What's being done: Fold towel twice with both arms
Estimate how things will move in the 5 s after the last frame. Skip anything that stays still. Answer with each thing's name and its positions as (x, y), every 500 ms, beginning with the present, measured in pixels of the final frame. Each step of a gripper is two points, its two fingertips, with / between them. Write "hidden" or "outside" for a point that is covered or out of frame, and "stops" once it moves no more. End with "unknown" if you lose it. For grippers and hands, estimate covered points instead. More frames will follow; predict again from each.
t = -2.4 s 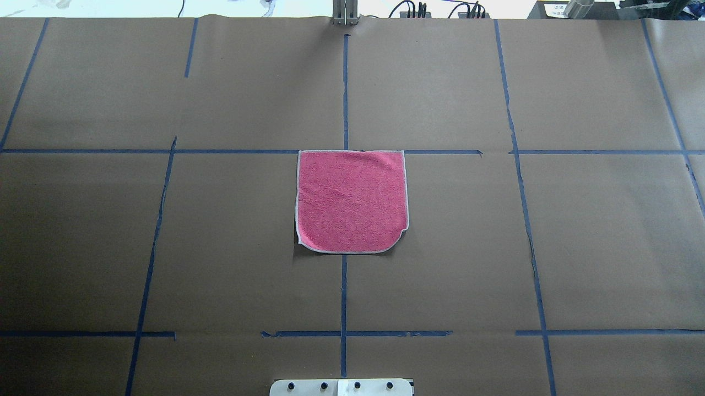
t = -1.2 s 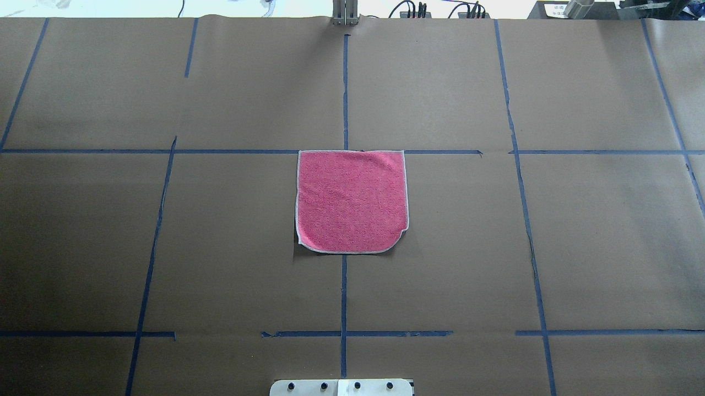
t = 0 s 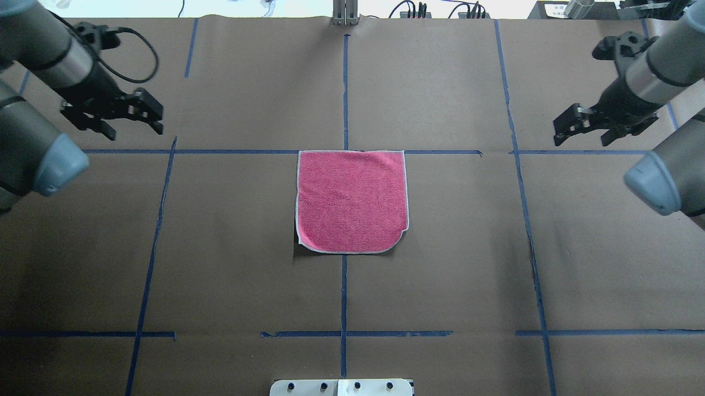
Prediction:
robot's left gripper: (114, 138)/(158, 132) (210, 171)/(252, 154) (260, 208)/(296, 181) (279, 228)/(312, 197) (278, 240)/(311, 211) (280, 257)/(314, 230) (278, 260)/(312, 234) (278, 261)/(312, 237) (281, 260)/(316, 237) (282, 256)/(317, 235) (287, 252)/(315, 235)
robot's right gripper: (558, 143)/(601, 143) (486, 159)/(531, 167) (446, 185)/(489, 198) (413, 203)/(455, 221) (403, 204)/(443, 223) (397, 217)/(436, 235) (392, 222)/(429, 240) (391, 223)/(428, 241) stops

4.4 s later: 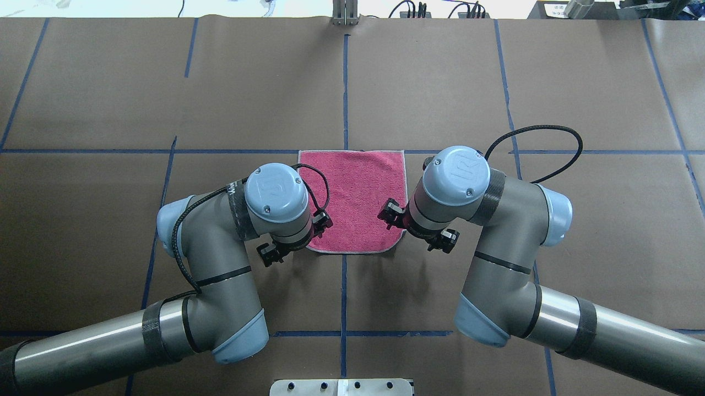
robot's left gripper: (281, 258)/(316, 236) (286, 253)/(316, 235) (292, 249)/(311, 238) (298, 246)/(309, 240) (304, 244)/(304, 243) stops
robot's right gripper: (391, 227)/(428, 246) (391, 227)/(428, 246) (390, 227)/(428, 246) (390, 227)/(428, 246) (391, 227)/(428, 246) (391, 234)/(428, 253) (386, 238)/(422, 259) (382, 237)/(418, 258) (383, 237)/(414, 255) (384, 237)/(408, 251) (392, 241)/(400, 245)

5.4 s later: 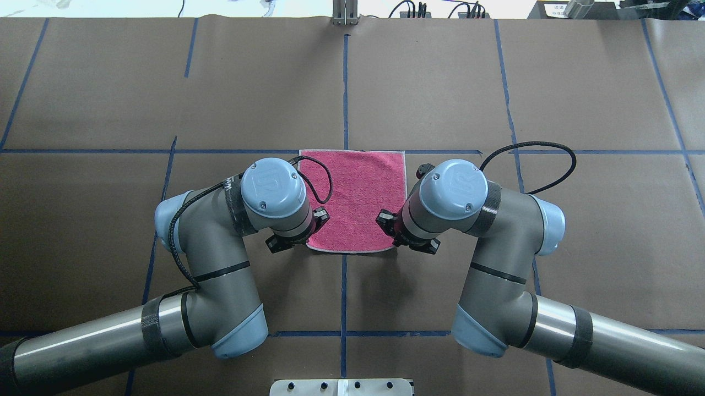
pink and grey towel: (351, 201) (351, 200) (350, 201) (348, 210) (347, 218) (347, 222) (349, 219) (350, 214) stops
robot's left gripper: (303, 240)/(304, 240) (304, 235)/(305, 235) (303, 232)/(304, 231) (298, 245)/(299, 245) (296, 256)/(297, 255) (299, 257)/(300, 257) (302, 253)/(303, 252) (304, 243)/(305, 243) (304, 233)/(305, 233) stops
robot's right gripper: (397, 242)/(397, 242) (397, 236)/(397, 236) (395, 229)/(396, 229) (396, 242)/(396, 242) (398, 256)/(398, 256) (402, 250)/(402, 250) (406, 249)/(406, 249) (409, 247)/(409, 247) (412, 244)/(412, 244) (408, 234)/(409, 234) (399, 227)/(399, 227)

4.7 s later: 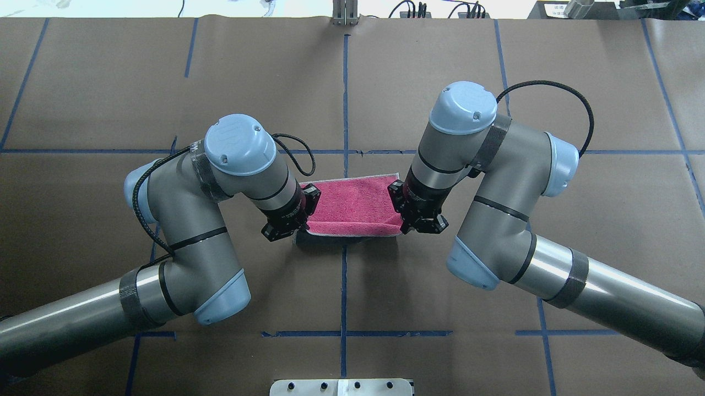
robot's left gripper: (304, 229)/(304, 228) (308, 231)/(309, 230) (308, 221)/(308, 220) (306, 210)/(307, 209) (302, 203)/(303, 202) (299, 196)/(299, 195) (298, 195)/(300, 193) (285, 202)/(304, 175) (265, 193)/(292, 160) (264, 200)/(297, 175) (277, 227)/(312, 208)
robot's right gripper: (405, 230)/(406, 231) (394, 221)/(395, 222) (392, 206)/(392, 207) (392, 195)/(392, 195) (391, 188)/(391, 188) (398, 179)/(399, 180) (398, 178)/(401, 182) (403, 151)/(420, 178) (430, 123)/(452, 155) (463, 125)/(493, 155) (490, 134)/(525, 159)

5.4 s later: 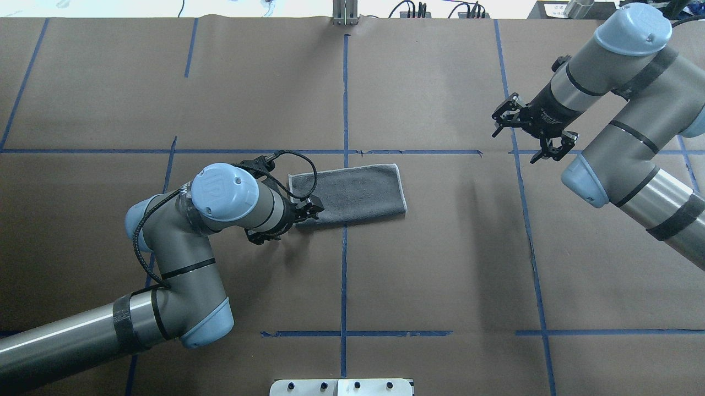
pink and grey towel: (347, 197) (347, 197) (347, 197) (349, 197) (355, 196) (361, 195) (369, 193) (381, 186) hidden hidden hidden
robot's left gripper: (280, 235)/(314, 216) (287, 233)/(315, 218) (294, 228)/(308, 221) (296, 224)/(306, 219) (307, 217)/(308, 217) (323, 210)/(323, 210) (353, 193)/(354, 193) (386, 179)/(387, 180) (409, 177)/(409, 177) (409, 175)/(414, 177) (398, 158)/(436, 174)
robot's right gripper: (495, 136)/(530, 160) (495, 136)/(530, 160) (495, 136)/(530, 159) (496, 135)/(531, 159) (498, 134)/(533, 158) (504, 130)/(538, 155) (517, 122)/(552, 148) (540, 120)/(575, 146) (568, 122)/(604, 148) (579, 125)/(615, 151) (592, 117)/(628, 143)

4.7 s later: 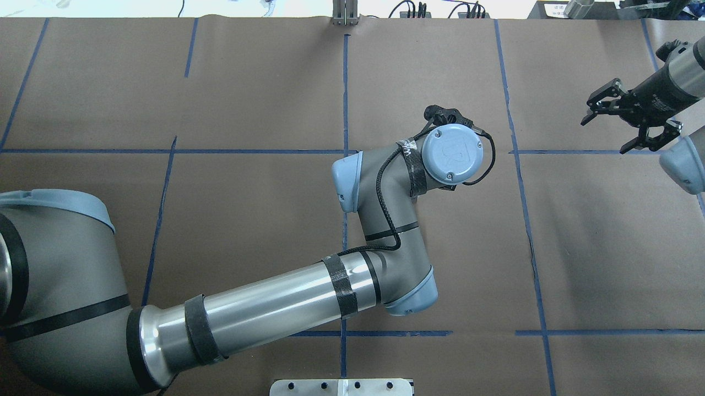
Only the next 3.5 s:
robot's left gripper: (404, 169)/(426, 178) (367, 148)/(407, 164) (236, 116)/(279, 126) (76, 81)/(119, 90) outside outside outside outside
robot's right gripper: (584, 124)/(620, 149) (599, 111)/(635, 137) (625, 94)/(664, 115) (677, 86)/outside outside outside outside outside

